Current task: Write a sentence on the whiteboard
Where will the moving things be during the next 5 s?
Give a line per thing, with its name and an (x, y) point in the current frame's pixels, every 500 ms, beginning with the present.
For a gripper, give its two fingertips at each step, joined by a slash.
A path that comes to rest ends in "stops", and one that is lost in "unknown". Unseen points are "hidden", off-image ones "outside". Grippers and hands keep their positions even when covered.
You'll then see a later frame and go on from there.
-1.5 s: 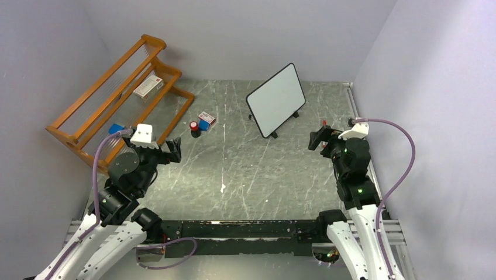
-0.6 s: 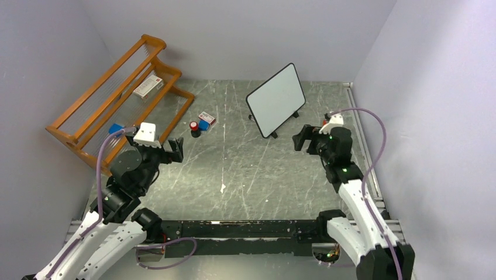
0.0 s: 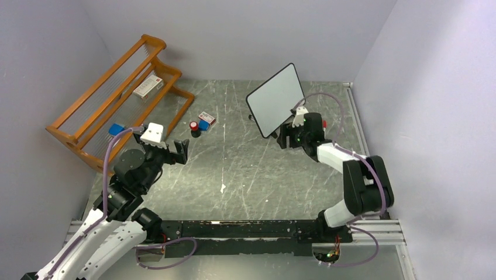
black-framed whiteboard: (276, 101) (271, 105) (266, 110) (261, 114) (252, 132) (244, 146) (242, 150) stops
robot's left gripper: (163, 132)/(188, 139) (168, 132)/(193, 140) (169, 132)/(193, 141) (168, 132)/(192, 140) (163, 131)/(188, 139) (156, 132)/(182, 138) (154, 132)/(181, 138) (153, 133)/(179, 138) (160, 117)/(187, 120) (172, 106)/(197, 110) (174, 111)/(199, 117)
robot's right gripper: (277, 140)/(291, 137) (270, 134)/(275, 132) (266, 137)/(268, 136) (255, 149)/(256, 148) (245, 169)/(246, 168) (236, 183)/(237, 182) (232, 187)/(234, 186) (228, 181)/(241, 174) (261, 142)/(284, 140) (303, 125)/(325, 131) (321, 135)/(333, 141)

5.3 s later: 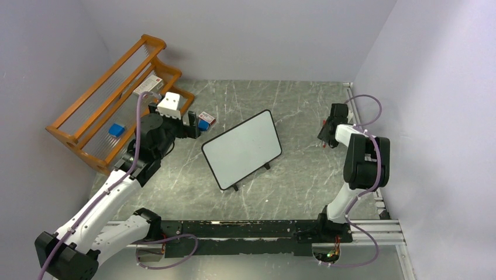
white marker pen: (324, 135) (325, 133) (320, 126) (293, 123) (258, 134) (237, 144) (232, 144) (230, 142) (231, 141) (232, 139) (233, 138)
red marker cap: (325, 123) hidden hidden (292, 107) (250, 119) (224, 131) (218, 132) hidden hidden hidden hidden
robot's left gripper: (173, 111)/(198, 117) (175, 113)/(199, 119) (176, 113)/(200, 119) (185, 112)/(207, 119) (202, 120)/(220, 123) (209, 125)/(223, 123) (217, 130)/(223, 128) (220, 129)/(221, 129) (215, 131)/(215, 130) (215, 127)/(215, 126) (218, 127)/(218, 126)
robot's right gripper: (322, 138)/(329, 142) (324, 134)/(324, 135) (320, 125)/(320, 125) (294, 122)/(294, 122) (260, 132)/(260, 132) (235, 145)/(235, 145) (230, 143)/(230, 143) (227, 141)/(228, 140) (232, 143)/(239, 137) (234, 140)/(242, 135) (226, 140)/(233, 136)

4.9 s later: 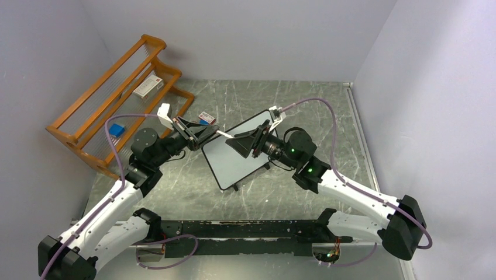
white marker pen: (233, 138) (235, 136) (236, 135) (236, 137) (236, 138) (239, 139) (242, 141) (246, 141) (249, 140) (253, 139) (253, 137)
red marker cap: hidden hidden hidden hidden (215, 131) hidden hidden hidden hidden (184, 166) (185, 166)
robot's left gripper: (218, 127)/(217, 126) (219, 127)/(219, 126) (219, 126)/(219, 125) (219, 126)/(219, 125) (219, 128)/(218, 127) (220, 128)/(220, 127) (204, 118)/(204, 117) (188, 125)/(189, 125) (184, 152)/(185, 152) (185, 164)/(187, 164) (185, 167)/(188, 167)
robot's right gripper: (227, 140)/(234, 136) (226, 136)/(230, 133) (226, 135)/(229, 132) (226, 135)/(228, 133) (226, 135)/(227, 135) (228, 137)/(229, 136) (238, 137)/(239, 136) (244, 140)/(245, 139) (250, 140)/(251, 139) stops

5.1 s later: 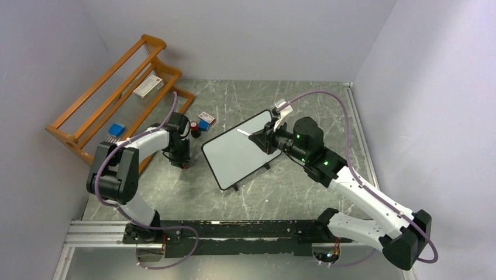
white marker pen: (253, 136) (253, 136) (249, 144) (244, 148) (240, 153) (237, 159) (234, 162) hidden hidden hidden hidden
robot's left gripper: (183, 167)/(188, 166) (173, 149)/(191, 148) (180, 129)/(199, 133) (200, 139)/(212, 145) (206, 143)/(212, 146) (207, 145)/(209, 146) stops
robot's right gripper: (250, 135)/(251, 134) (250, 135)/(251, 134) (246, 142)/(247, 141) (242, 148)/(244, 146) (240, 151)/(241, 150) (235, 156)/(237, 155) (227, 165)/(229, 163) (223, 162)/(224, 161) (216, 162)/(217, 160) (212, 162)/(214, 161) (211, 160)/(213, 159)

